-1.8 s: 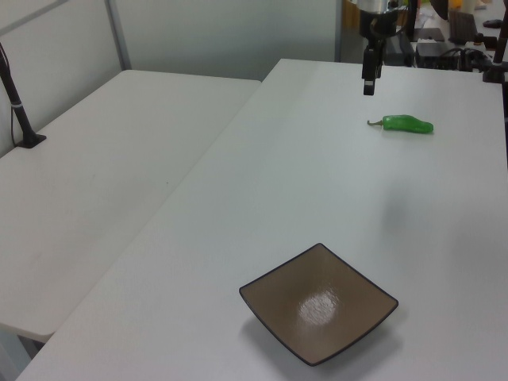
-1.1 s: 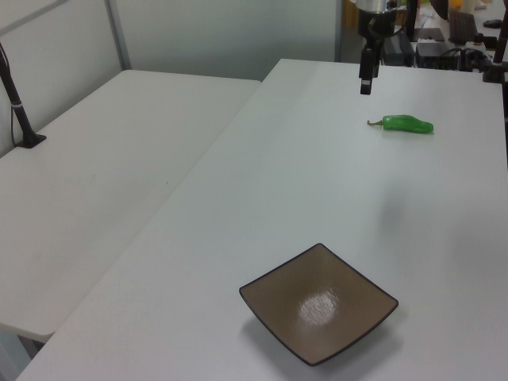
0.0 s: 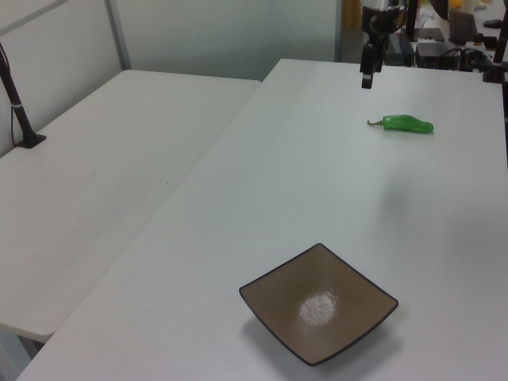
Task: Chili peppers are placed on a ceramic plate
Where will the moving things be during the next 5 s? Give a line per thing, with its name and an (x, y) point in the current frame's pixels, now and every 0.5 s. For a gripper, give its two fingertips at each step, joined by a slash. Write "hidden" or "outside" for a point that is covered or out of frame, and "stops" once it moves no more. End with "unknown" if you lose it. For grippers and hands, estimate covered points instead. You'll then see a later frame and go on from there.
green chili pepper: (406, 124) (406, 124) (406, 124) (406, 124) (406, 124) (406, 124) (405, 124) (402, 120) (394, 107) (387, 90) (376, 82)
gripper: (376, 74)/(367, 89) (381, 66)/(370, 81) (393, 57)/(384, 72) (405, 76)/(395, 91) (409, 93)/(399, 108) (410, 112)/(399, 127) (408, 123)/(403, 130) (405, 124)/(401, 129) (394, 109)/(390, 113) (392, 93)/(388, 97) (377, 85)/(373, 87)

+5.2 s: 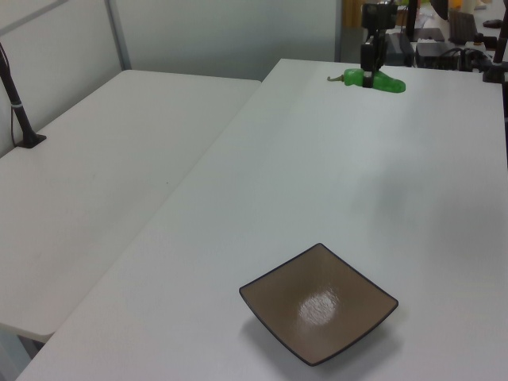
green chili pepper: (371, 80) (351, 114) (334, 167) (322, 222) (313, 248) (308, 275) (309, 290) stops
gripper: (372, 88)/(368, 90) (349, 119)/(345, 122) (331, 178)/(327, 183) (323, 226)/(317, 233) (305, 253)/(299, 260) (311, 265)/(302, 277) (304, 239)/(289, 258) (321, 196)/(311, 218) (356, 151)/(351, 174) (369, 109)/(360, 130) (380, 100)/(371, 119)

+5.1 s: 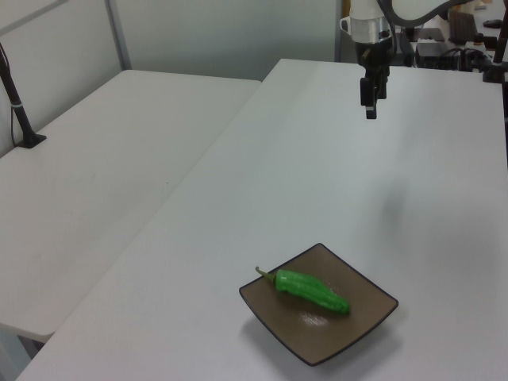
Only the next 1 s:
gripper: (382, 101)/(372, 119) (389, 94)/(380, 110) (390, 91)/(380, 107)

